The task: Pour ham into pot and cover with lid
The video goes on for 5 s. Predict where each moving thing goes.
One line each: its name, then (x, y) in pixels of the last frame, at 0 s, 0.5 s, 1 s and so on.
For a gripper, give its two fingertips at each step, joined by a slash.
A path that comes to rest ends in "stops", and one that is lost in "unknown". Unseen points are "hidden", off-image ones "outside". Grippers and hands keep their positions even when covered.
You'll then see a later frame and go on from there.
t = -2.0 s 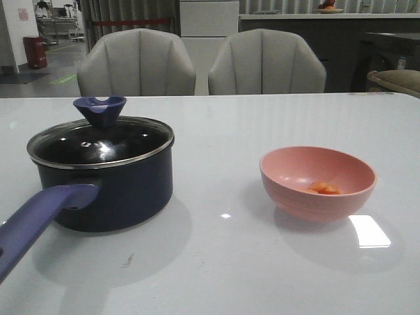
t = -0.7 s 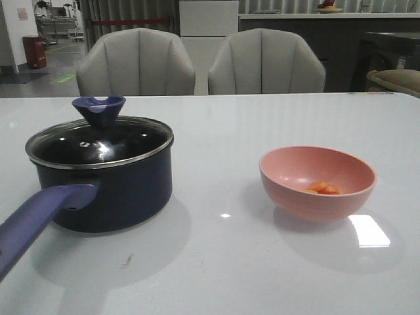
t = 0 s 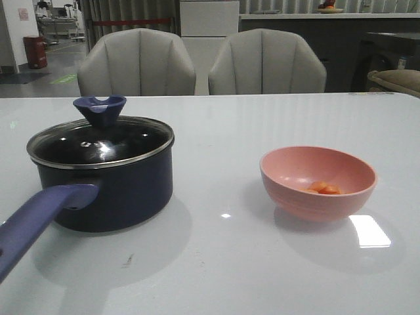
glass lid with blue knob: (100, 136) (100, 136) (100, 136) (100, 136) (100, 136) (101, 136) (102, 136) (100, 135) (60, 96) hidden hidden
robot's left gripper: outside outside outside (40, 45)/(92, 40) (134, 93)/(184, 95) (149, 138)/(200, 140) (160, 147)/(195, 148) (159, 146)/(193, 147) (104, 103)/(140, 105) outside outside

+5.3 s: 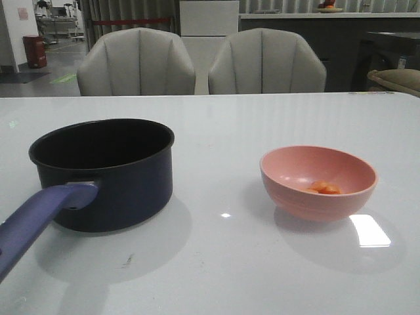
pink bowl: (318, 183) (318, 183) (318, 183) (318, 183) (318, 183) (318, 183) (318, 183) (318, 183) (319, 183) (314, 177) (258, 128)
orange ham slices: (322, 190) (322, 190) (322, 190) (322, 190) (322, 190) (322, 190) (322, 190) (322, 190) (322, 190) (316, 184) (260, 142)
robot's left gripper: outside outside/(6, 225) outside/(27, 148) outside/(6, 57) outside outside outside outside outside stops
robot's right gripper: outside outside outside outside outside outside outside outside (351, 117)/(387, 122) (341, 145)/(354, 148) (288, 56)/(299, 57)

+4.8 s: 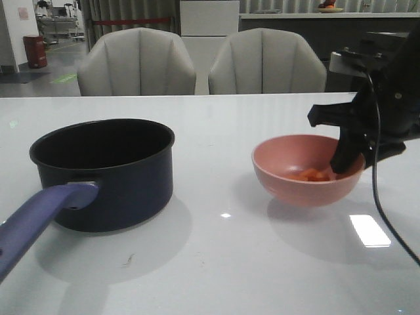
pink bowl: (308, 170) (200, 80) (120, 45) (93, 62) (98, 78) (77, 65) (137, 88) (248, 133) (309, 167) (309, 180) (309, 180)
orange ham slices: (310, 177) (203, 102) (128, 78) (105, 105) hidden hidden hidden hidden hidden hidden hidden
robot's right gripper: (332, 124)/(345, 127) (228, 10)/(239, 12) outside outside outside outside outside (318, 75)/(328, 76) (326, 136)/(337, 137) (321, 94)/(343, 97) outside

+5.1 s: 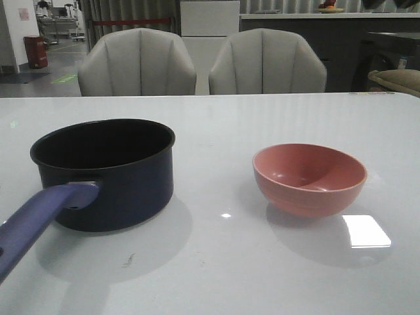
robot's left gripper: outside outside outside outside outside outside outside outside/(11, 209) outside/(4, 229) outside outside/(18, 159)

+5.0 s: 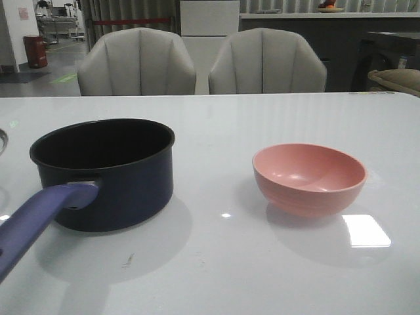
glass lid with blue knob: (1, 141) (36, 89) (76, 117) (95, 135) (97, 133) stops
robot's left gripper: outside/(15, 168) (91, 106)/(124, 107) (147, 129)/(178, 133) (155, 146)/(185, 151) (156, 142)/(185, 148) (159, 147)/(188, 153) (155, 151)/(190, 158) (158, 116)/(197, 122) (119, 25)/(166, 27) outside outside

